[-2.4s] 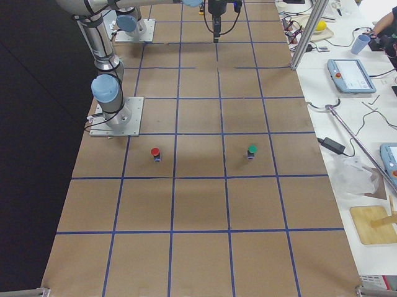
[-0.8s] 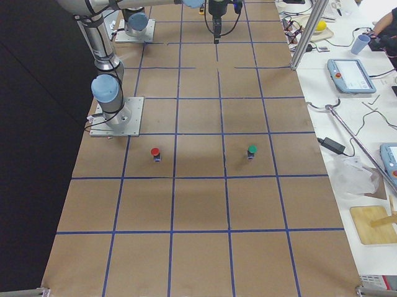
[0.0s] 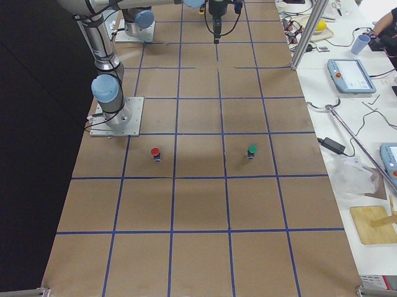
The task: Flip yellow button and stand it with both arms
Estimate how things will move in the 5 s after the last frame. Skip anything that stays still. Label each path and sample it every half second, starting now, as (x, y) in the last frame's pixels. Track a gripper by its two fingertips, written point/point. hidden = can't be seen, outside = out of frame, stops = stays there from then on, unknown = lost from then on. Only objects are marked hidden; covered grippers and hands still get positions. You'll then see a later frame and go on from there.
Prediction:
robot's left gripper: (200, 1)/(203, 7) (199, 3)/(202, 9) (200, 4)/(202, 8) (201, 4)/(203, 7) (208, 1)/(209, 3) (212, 5)/(214, 4) (217, 4)/(218, 0) outside outside outside outside
robot's right gripper: (215, 31)/(216, 43) (215, 31)/(216, 43) (215, 31)/(216, 43) (215, 31)/(216, 43) (215, 31)/(216, 43) (215, 31)/(216, 43) (221, 34)/(220, 48) (228, 35)/(222, 53) (238, 19)/(226, 39) outside/(221, 17) outside/(216, 14)

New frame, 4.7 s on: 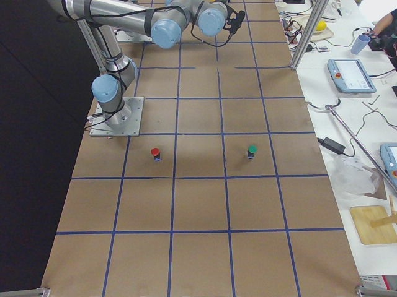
yellow button: hidden hidden hidden hidden hidden hidden hidden hidden (191, 77) (197, 109) (199, 131)
robot's left gripper: outside outside outside outside outside outside outside (219, 10)/outside (226, 12)/(231, 10) outside outside
robot's right gripper: outside/(219, 13) outside/(214, 13) outside/(210, 6) outside/(212, 0) outside outside (203, 6)/(201, 15) (191, 46)/(193, 53) (195, 85)/(199, 90) (200, 114)/(205, 118) (203, 137)/(206, 144)

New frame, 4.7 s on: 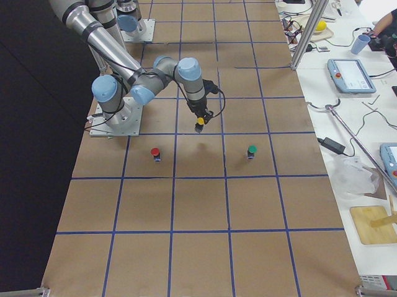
yellow button: (200, 124) (198, 137) (197, 149) (196, 153) stops
robot's right gripper: (202, 129)/(207, 133) (203, 142)/(203, 149) (200, 149)/(198, 155) (201, 151)/(199, 158) (204, 144)/(200, 159) (208, 118)/(206, 134) (207, 83)/(205, 99) (212, 55)/(211, 69) (213, 39)/(213, 51) (215, 35)/(215, 47) (216, 35)/(217, 47)

